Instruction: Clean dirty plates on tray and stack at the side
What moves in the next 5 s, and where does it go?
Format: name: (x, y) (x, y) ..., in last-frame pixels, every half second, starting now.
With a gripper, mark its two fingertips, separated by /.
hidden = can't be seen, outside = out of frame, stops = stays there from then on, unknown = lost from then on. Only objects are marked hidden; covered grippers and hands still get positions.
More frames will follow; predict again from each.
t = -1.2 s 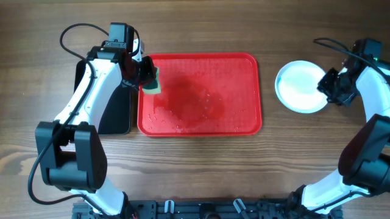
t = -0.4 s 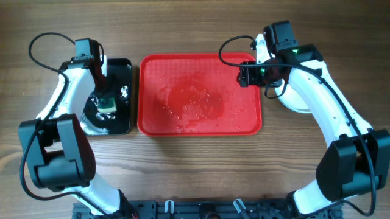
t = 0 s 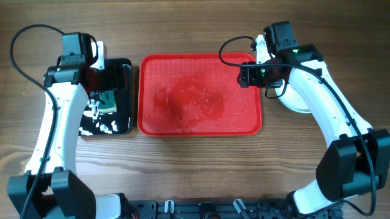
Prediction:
robot's left gripper: (93, 87)/(121, 83) (98, 85)/(128, 79) (98, 85)/(128, 79) (98, 85)/(128, 79) (98, 85)/(128, 79) (98, 85)/(128, 79) (93, 81)/(125, 76) (71, 83)/(112, 80) (96, 110)/(131, 110) (104, 116)/(136, 116) (104, 116)/(136, 116)
robot's right gripper: (238, 80)/(258, 80) (258, 62)/(293, 60) (269, 67)/(307, 65) (274, 94)/(310, 87) (267, 114)/(300, 107) stops

